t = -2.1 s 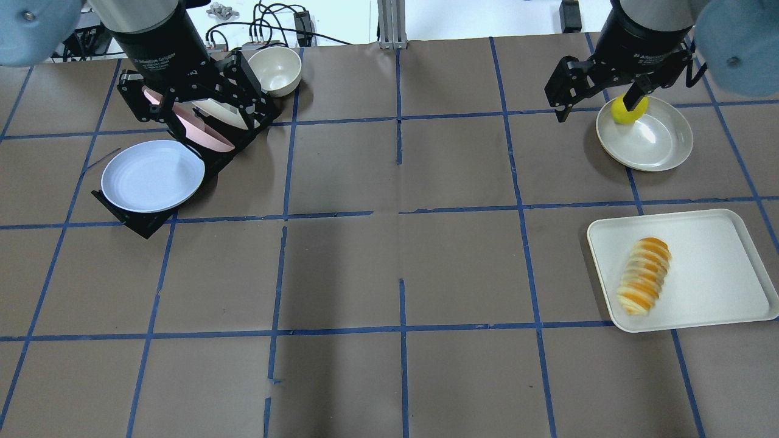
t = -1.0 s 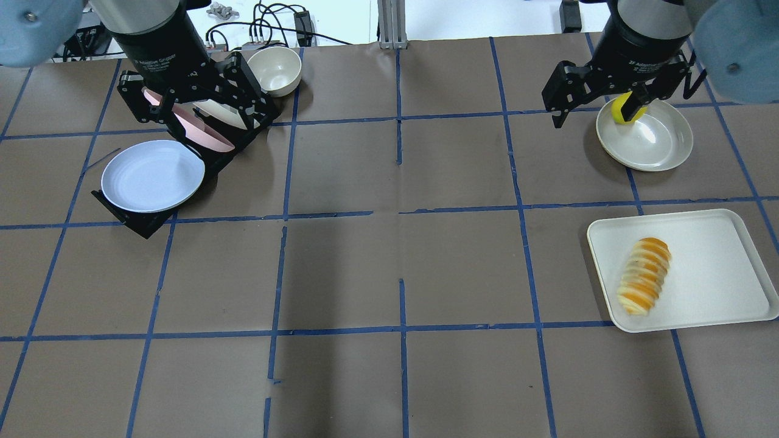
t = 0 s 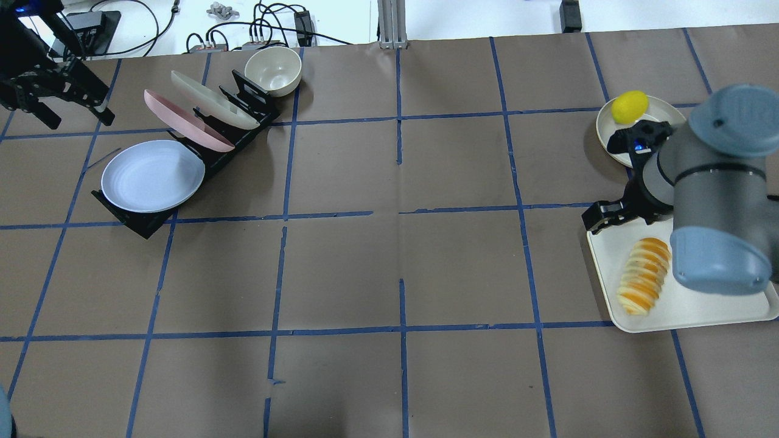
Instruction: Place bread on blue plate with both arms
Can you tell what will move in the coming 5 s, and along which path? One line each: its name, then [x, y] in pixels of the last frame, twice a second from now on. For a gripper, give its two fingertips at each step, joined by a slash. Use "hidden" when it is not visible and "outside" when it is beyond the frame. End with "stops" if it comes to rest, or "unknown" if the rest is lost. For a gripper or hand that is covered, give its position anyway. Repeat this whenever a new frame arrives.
striped bread roll: [644, 275] [644, 275] [644, 276] [644, 278] [644, 278] [646, 278] [653, 265] [648, 234] [605, 165] [526, 172] [511, 181]
robot's left gripper: [60, 125]/[110, 122] [43, 133]/[78, 132] [101, 151]/[125, 147] [115, 162]/[134, 157] [123, 167]/[127, 165] [106, 160]/[108, 159] [98, 162]/[100, 161] [106, 170]/[119, 165] [111, 173]/[121, 169] [111, 168]/[113, 168] [88, 166]/[89, 166]
robot's right gripper: [595, 224]/[645, 216] [618, 247]/[668, 250] [627, 256]/[676, 266] [621, 258]/[666, 268] [627, 261]/[651, 267] [638, 258]/[644, 259] [667, 248]/[675, 249] [639, 200]/[648, 199] [590, 140]/[599, 138] [498, 151]/[506, 149] [496, 167]/[505, 165]

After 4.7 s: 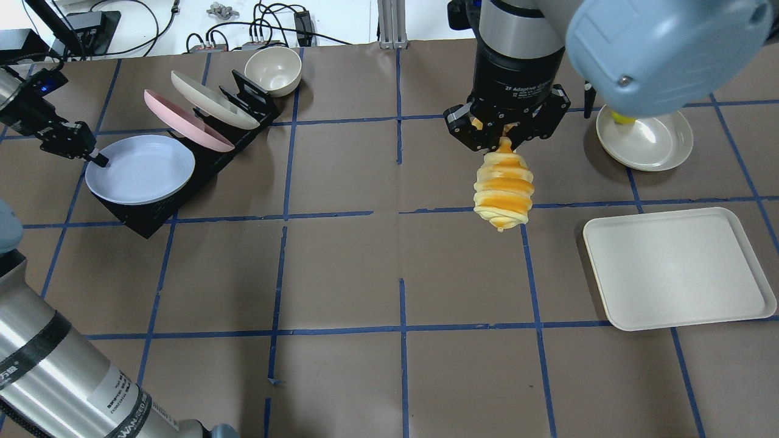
striped bread roll: [503, 181] [516, 180] [529, 179] [534, 179] [534, 179] [535, 179] [519, 179] [456, 189] [404, 202] [397, 207] [395, 209]
blue plate: [140, 169] [163, 182] [186, 196] [286, 198] [344, 194] [381, 196] [392, 200] stops
robot's left gripper: [104, 165]/[106, 164] [80, 168]/[81, 168] [116, 188]/[119, 187] [237, 190]/[240, 190] [316, 185]/[319, 184] [345, 187]/[350, 187] [325, 170]/[350, 168] [260, 161]/[306, 161] [211, 151]/[266, 150] [189, 149]/[246, 147] [182, 146]/[240, 144]
robot's right gripper: [492, 161]/[500, 159] [505, 165]/[514, 163] [515, 162]/[523, 160] [518, 160]/[526, 158] [519, 160]/[528, 158] [519, 160]/[528, 158] [515, 160]/[524, 158] [453, 168]/[461, 167] [396, 186]/[402, 185] [392, 191]/[398, 190] [392, 196]/[397, 195]

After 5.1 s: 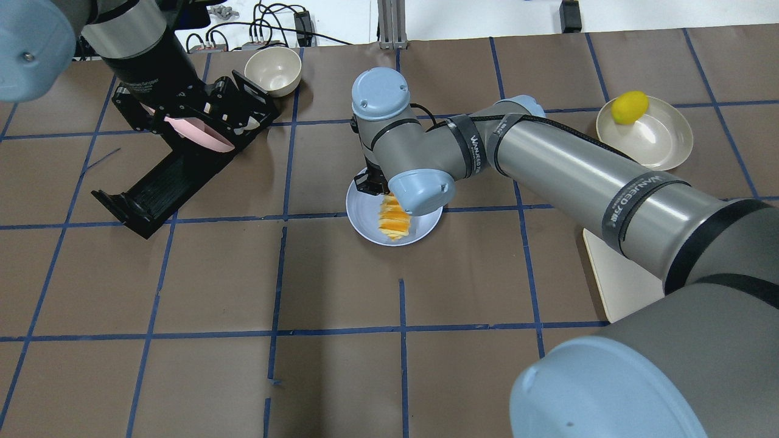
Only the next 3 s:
robot's right gripper: [392, 198]/[397, 196] [380, 204]/[411, 195] [378, 181]/[422, 168] [391, 127]/[445, 111] [482, 128]/[549, 118] [542, 147]/[614, 140] [531, 145]/[603, 140]

